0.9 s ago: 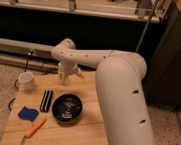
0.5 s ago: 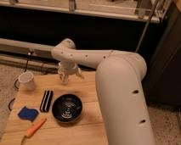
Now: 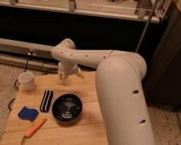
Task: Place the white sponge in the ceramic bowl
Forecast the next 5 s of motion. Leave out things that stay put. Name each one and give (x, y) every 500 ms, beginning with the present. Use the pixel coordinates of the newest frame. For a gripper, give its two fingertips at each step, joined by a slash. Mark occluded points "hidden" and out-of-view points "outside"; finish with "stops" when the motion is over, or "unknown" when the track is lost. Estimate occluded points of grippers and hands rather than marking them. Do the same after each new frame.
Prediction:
blue sponge: (28, 114) (28, 114) (28, 114) (28, 114) (28, 114) (28, 114) (28, 114) (28, 114) (28, 114) (29, 113) (30, 107)
robot's right gripper: (64, 82)/(81, 78) (64, 82)/(81, 78) (64, 82)/(81, 78) (57, 87)/(74, 78) (41, 102)/(54, 85) (22, 116)/(33, 94) (16, 122)/(28, 101) (22, 120)/(32, 100) (23, 122)/(33, 102) (26, 118)/(31, 107) (30, 111)/(31, 110)

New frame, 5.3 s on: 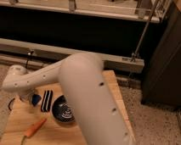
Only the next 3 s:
blue sponge: (31, 99) (50, 91) (65, 90) (71, 100) (71, 107) (69, 109) (69, 109)
robot's right gripper: (31, 100)/(32, 99) (46, 83)/(47, 82) (66, 89)/(67, 88) (71, 99)/(72, 98) (68, 110)/(71, 104) (61, 115)/(71, 100) (61, 115)/(72, 99)

